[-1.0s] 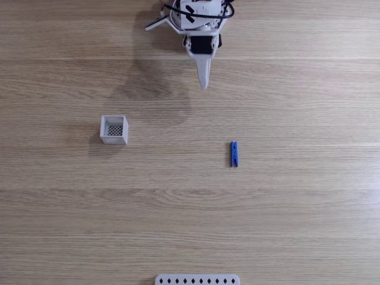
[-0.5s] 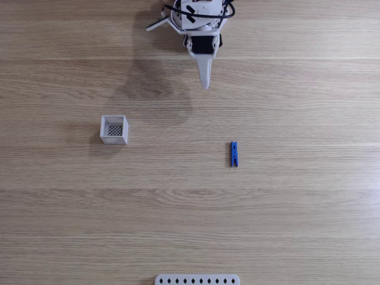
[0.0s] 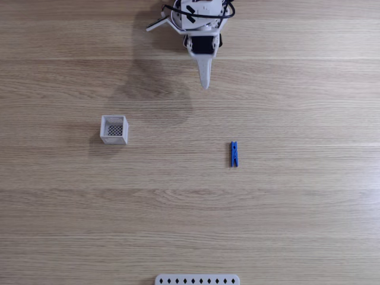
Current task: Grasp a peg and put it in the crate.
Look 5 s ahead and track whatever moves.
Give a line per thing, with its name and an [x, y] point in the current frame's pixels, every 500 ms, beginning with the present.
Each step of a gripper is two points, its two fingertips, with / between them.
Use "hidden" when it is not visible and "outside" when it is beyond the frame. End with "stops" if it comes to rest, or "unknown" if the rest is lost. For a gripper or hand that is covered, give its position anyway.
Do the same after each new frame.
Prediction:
blue clothes peg: [235, 154] [235, 154] hidden hidden hidden hidden [209, 149] [111, 106] [107, 116] [107, 126] [109, 128]
gripper: [207, 85]/[207, 85] [203, 86]/[203, 86] [214, 118]/[214, 118] [224, 142]/[242, 142] [223, 145]/[242, 145] [231, 145]/[234, 145] [213, 143]/[216, 143] [120, 107]/[123, 108] [116, 115]/[118, 116] [114, 122]/[118, 124] [118, 122]/[119, 122]

